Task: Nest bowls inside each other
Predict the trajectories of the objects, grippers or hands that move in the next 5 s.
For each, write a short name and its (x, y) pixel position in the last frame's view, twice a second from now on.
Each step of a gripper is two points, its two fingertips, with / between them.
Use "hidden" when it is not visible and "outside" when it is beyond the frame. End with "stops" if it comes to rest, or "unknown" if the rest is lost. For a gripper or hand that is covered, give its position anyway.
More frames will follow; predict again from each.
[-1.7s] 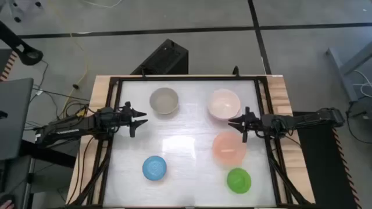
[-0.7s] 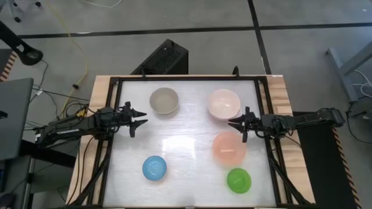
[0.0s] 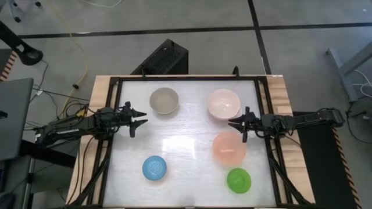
orange bowl: (229, 149) (229, 149) (229, 149) (229, 149) (229, 149) (229, 149) (229, 149) (229, 149) (227, 133) (225, 113) (223, 101)
right gripper: (228, 120)/(228, 124) (228, 120)/(228, 124) (228, 119)/(228, 122) (230, 113)/(230, 116) (227, 117)/(227, 121) (226, 125)/(225, 130) (231, 128)/(228, 135) (233, 132)/(232, 135) (235, 119)/(233, 121) (236, 101)/(234, 103) (236, 91)/(235, 92)

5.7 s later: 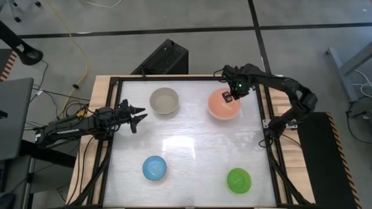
right gripper: (236, 92)/(234, 94) (239, 90)/(234, 96) (234, 90)/(229, 98) (231, 93)/(227, 102) (230, 94)/(227, 103) (230, 93)/(227, 102) (230, 93)/(227, 102) (230, 93)/(227, 103) (226, 91)/(224, 101) (193, 94)/(190, 101) (174, 103)/(173, 112)

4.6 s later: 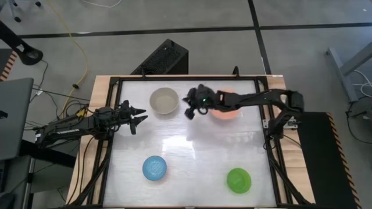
gray bowl: (164, 101) (164, 101) (166, 99) (171, 97) (190, 91) (223, 95) (226, 98) (226, 99) (225, 100) stops
right gripper: (185, 95)/(183, 102) (171, 105)/(170, 115) (172, 107)/(172, 112) (175, 107)/(175, 109) (191, 104)/(191, 107) (220, 108)/(219, 111) (221, 110)/(221, 113) (220, 110)/(220, 113) stops

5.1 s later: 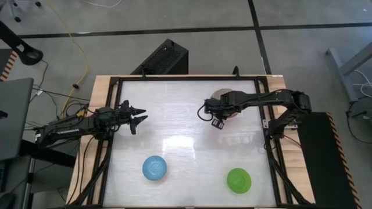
right gripper: (221, 110)/(220, 116) (221, 106)/(219, 115) (219, 102)/(214, 111) (213, 106)/(209, 114) (212, 107)/(207, 115) (185, 120)/(183, 126) (200, 139)/(200, 147) (202, 157)/(204, 166) (167, 166)/(169, 175) (159, 166)/(164, 176) (160, 169)/(164, 175)

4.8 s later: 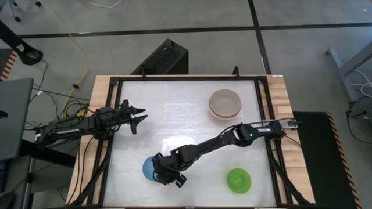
blue bowl: (155, 168) (155, 168) (154, 164) (185, 129) (219, 103) (228, 99) (225, 103) stops
right gripper: (159, 167)/(164, 176) (162, 171)/(163, 175) (162, 170)/(163, 172) (190, 138)/(191, 140) (221, 113)/(221, 115) (227, 108)/(227, 110) (223, 112)/(223, 114) (223, 108)/(223, 110) (223, 108)/(222, 111) (223, 106)/(221, 112) (221, 106)/(220, 114)

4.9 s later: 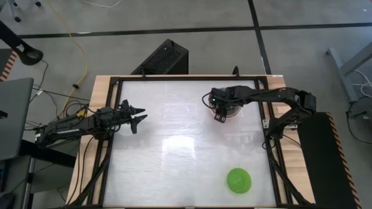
green bowl: (239, 181) (239, 181) (239, 181) (239, 181) (239, 181) (239, 180) (234, 162) (225, 131) (219, 105) (224, 99) (224, 101)
right gripper: (223, 102)/(221, 110) (217, 122)/(216, 131) (226, 154)/(223, 161) (243, 175)/(235, 178) (247, 173)/(240, 176) (247, 171)/(243, 174) (241, 153)/(239, 154) (233, 122)/(232, 124) (229, 96)/(227, 98) (233, 91)/(232, 93) (234, 93)/(232, 95)

